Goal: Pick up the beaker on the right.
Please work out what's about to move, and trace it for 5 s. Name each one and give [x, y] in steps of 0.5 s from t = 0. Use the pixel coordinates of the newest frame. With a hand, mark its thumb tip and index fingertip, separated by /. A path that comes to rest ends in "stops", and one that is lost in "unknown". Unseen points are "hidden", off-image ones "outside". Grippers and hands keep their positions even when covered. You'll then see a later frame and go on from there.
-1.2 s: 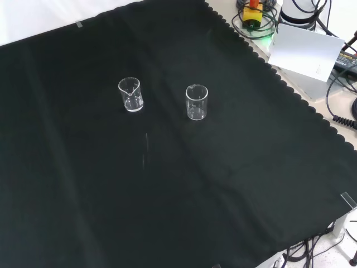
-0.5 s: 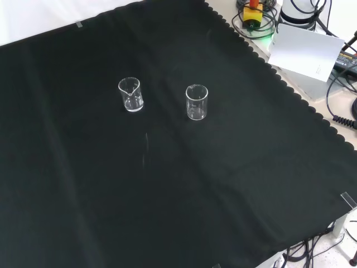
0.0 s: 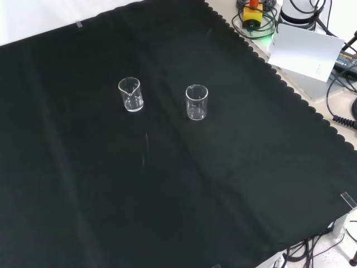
white and black robot hand: outside outside [154, 19]/[118, 8] [152, 31]/[115, 22] [149, 46]/[111, 39] [146, 61]/[107, 56] [146, 69]/[107, 66] [146, 77]/[106, 75] [146, 83]/[106, 83] [146, 87]/[108, 90] [145, 91]/[109, 94]

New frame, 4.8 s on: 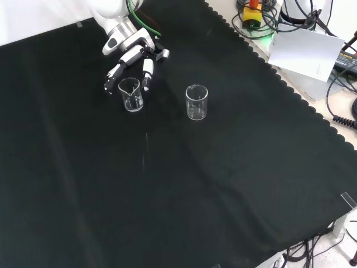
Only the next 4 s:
clear glass beaker: [131, 95] [131, 95] [131, 95] [131, 95] [131, 96] [131, 96] [131, 88] [130, 77] [129, 69]
white and black robot hand: [146, 90]/[109, 93] [145, 92]/[110, 96] [145, 94]/[111, 99] [144, 94]/[112, 100] [144, 96]/[114, 102] [144, 98]/[116, 105] [144, 91]/[116, 95] [143, 82]/[116, 83] [143, 74]/[116, 73]

